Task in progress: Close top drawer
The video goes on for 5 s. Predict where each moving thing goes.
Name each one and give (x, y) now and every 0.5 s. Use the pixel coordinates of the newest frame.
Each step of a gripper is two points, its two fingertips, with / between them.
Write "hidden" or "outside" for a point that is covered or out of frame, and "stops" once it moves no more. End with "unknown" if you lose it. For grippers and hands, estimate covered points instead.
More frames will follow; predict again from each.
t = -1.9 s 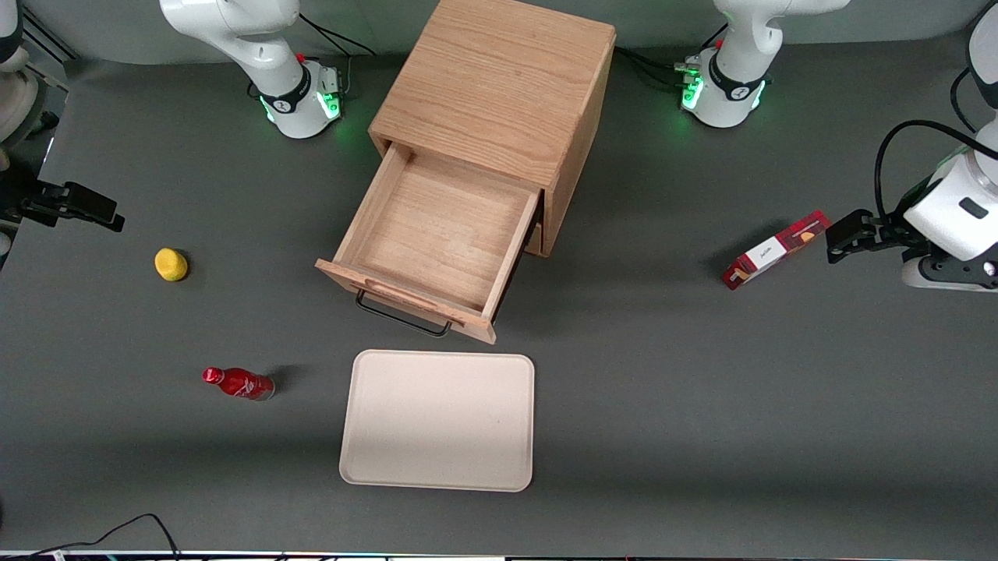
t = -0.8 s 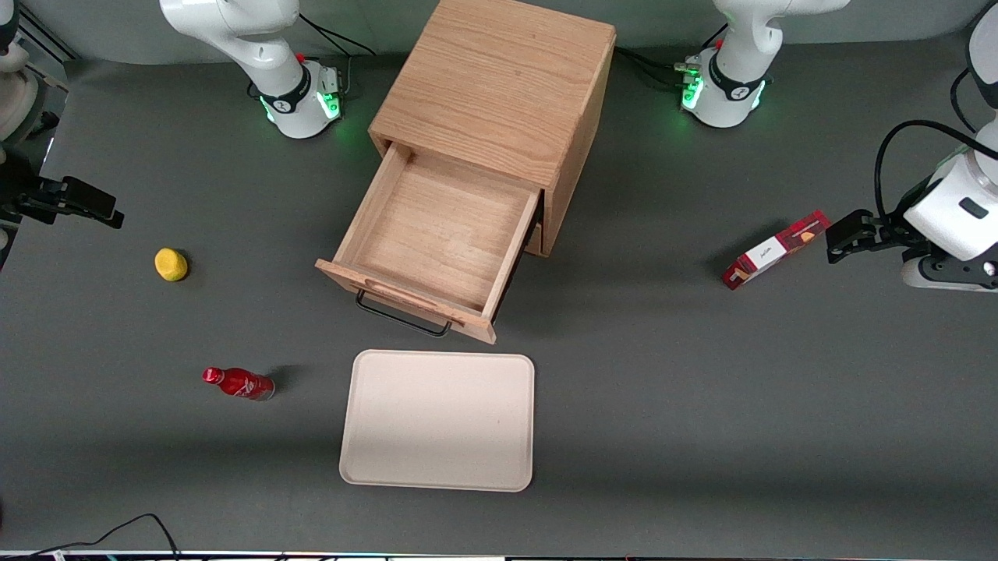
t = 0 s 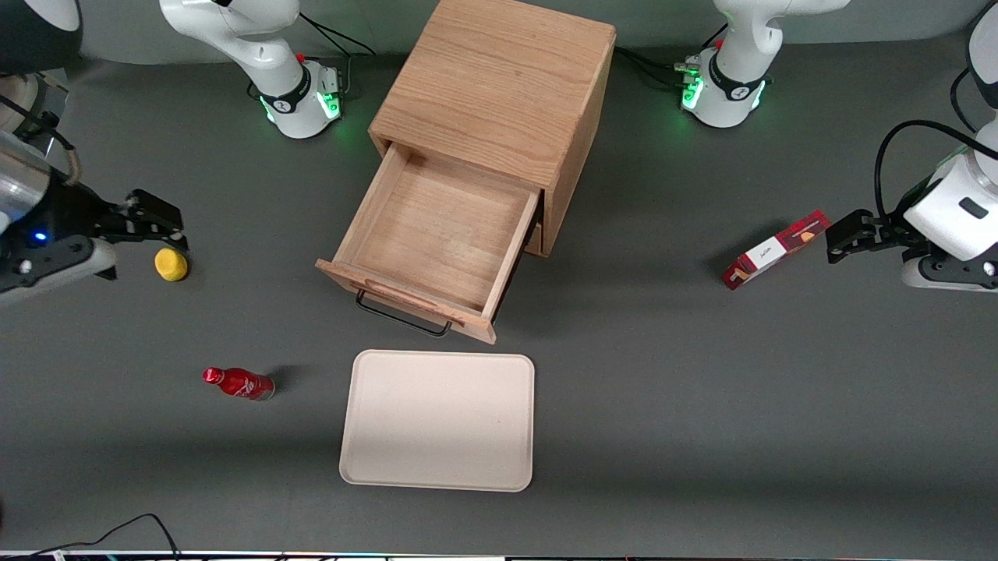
wooden top drawer: (435, 240) (435, 240) (435, 240) (435, 240) (435, 240) (435, 240) (435, 240) (436, 239) (436, 237) (440, 227) (445, 216)
gripper: (120, 274)/(185, 248) (224, 315)/(280, 275) (274, 327)/(307, 269) (319, 339)/(340, 279) (344, 365)/(361, 312) (359, 365)/(375, 313) (377, 360)/(392, 311) (384, 357)/(399, 310) (386, 355)/(401, 309) (400, 342)/(416, 297) (407, 324)/(421, 278)

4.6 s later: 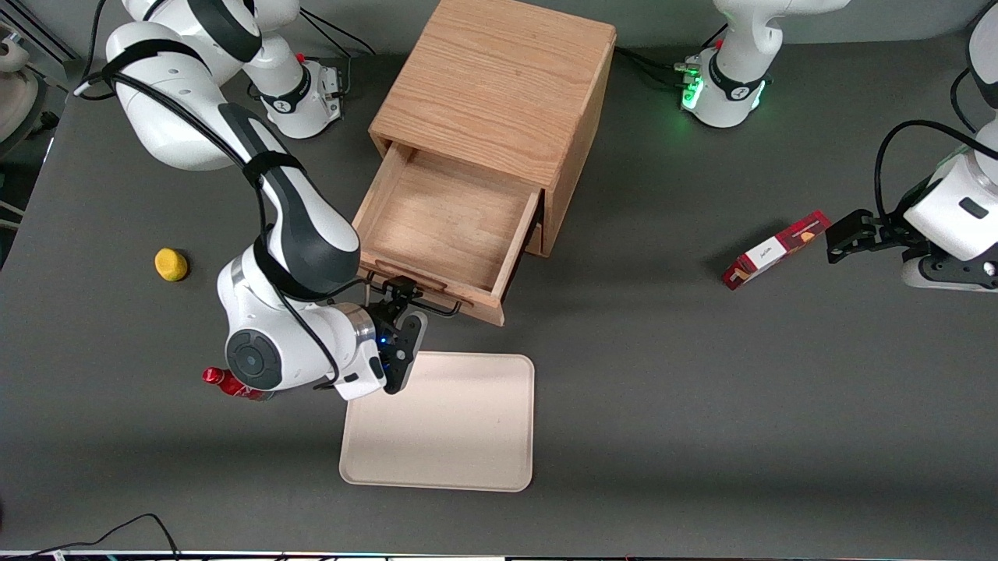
wooden top drawer: (441, 224) (445, 214) (450, 204) (455, 191) (462, 175) (469, 158) (474, 148) (477, 139) stops
gripper: (403, 339)/(418, 294) (406, 319)/(420, 274) (406, 308)/(419, 263) (416, 294)/(429, 249) (431, 275)/(445, 230) (439, 254)/(453, 209) (448, 239)/(461, 194) (453, 229)/(467, 185) (457, 224)/(472, 179) (439, 213)/(453, 162) (335, 165)/(370, 112)

